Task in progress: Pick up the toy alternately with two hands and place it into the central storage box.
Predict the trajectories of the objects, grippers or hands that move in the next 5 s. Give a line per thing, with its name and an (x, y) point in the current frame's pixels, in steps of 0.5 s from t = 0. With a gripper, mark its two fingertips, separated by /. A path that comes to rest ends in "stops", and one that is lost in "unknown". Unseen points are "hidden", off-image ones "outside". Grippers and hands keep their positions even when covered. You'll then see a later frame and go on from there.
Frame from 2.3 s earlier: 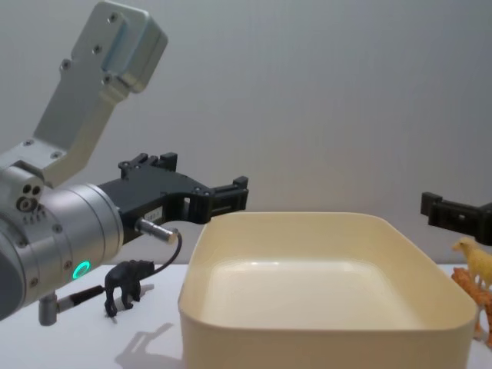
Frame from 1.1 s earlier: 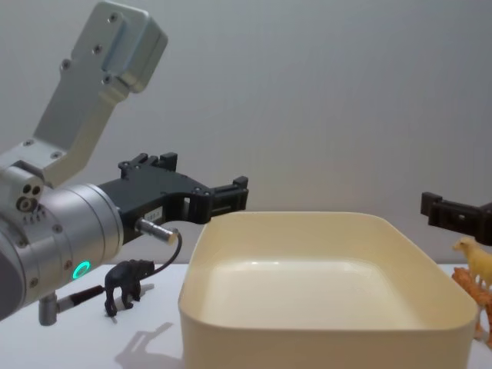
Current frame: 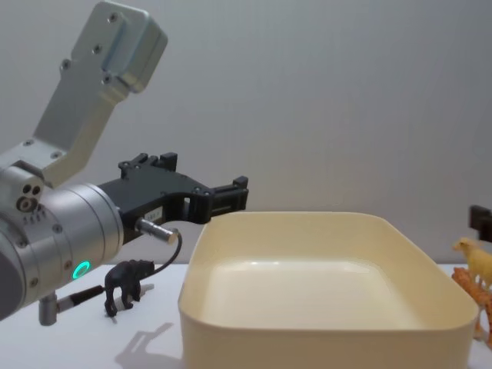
orange toy tiger: (478, 301) (478, 301) (478, 301) (478, 301) (480, 292) (481, 282) (487, 263) (473, 210) (396, 272) (374, 294) (370, 298)
right gripper: (474, 218)/(490, 206) outside (488, 282)/(490, 269) (474, 313)/(490, 297) (473, 303)/(490, 290) (473, 293)/(490, 282) (479, 274)/(490, 266) (458, 219)/(477, 213) (377, 202)/(407, 192) (378, 193)/(423, 180) (403, 183)/(464, 167)

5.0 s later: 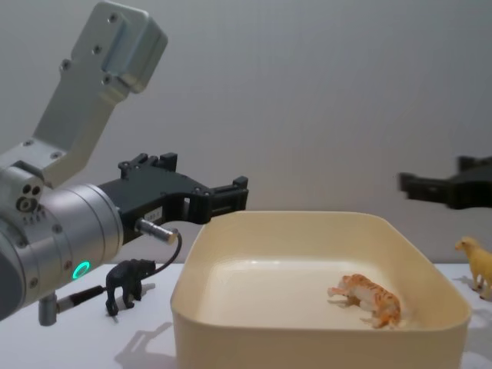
yellow toy sheep: (480, 265) (480, 265) (480, 265) (480, 265) (480, 265) (481, 261) (482, 258) (453, 205) (424, 153) (308, 215) (242, 271)
right gripper: (403, 183)/(464, 167) outside outside outside (457, 278)/(490, 266) (469, 274)/(490, 264) (481, 270)/(490, 263) (449, 218)/(464, 211) (417, 167)/(435, 160) (335, 169)/(363, 162) (326, 161)/(370, 152)

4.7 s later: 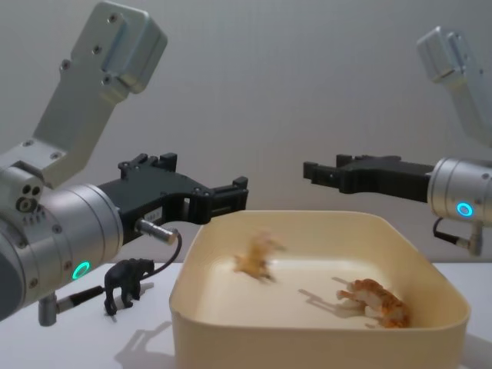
yellow toy sheep: (257, 258) (233, 279) stops
black toy panther: (127, 283) (127, 283) (127, 283) (127, 283) (127, 283) (127, 283) (127, 283) (127, 283) (123, 279) (118, 273) (127, 227)
left gripper: (171, 163)/(241, 190) (171, 163)/(241, 190) (172, 163)/(243, 189) (171, 167)/(240, 188) (139, 181)/(207, 194) (110, 209)/(174, 218) (105, 240)/(166, 248) (98, 263)/(154, 270) (103, 267)/(143, 273) (111, 268)/(131, 271) (122, 223)/(139, 225)
right gripper: (307, 171)/(342, 164) (339, 155)/(388, 144) (411, 145)/(464, 134) (444, 140)/(490, 129) (452, 138)/(490, 128) stops

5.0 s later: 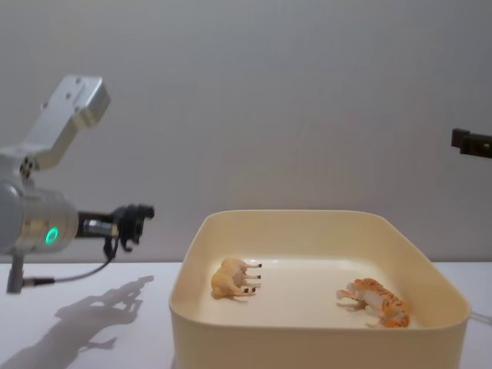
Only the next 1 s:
black toy panther: (127, 227) (165, 175) (214, 164)
left gripper: (122, 223)/(139, 225) (159, 170)/(175, 174) (211, 157)/(223, 162)

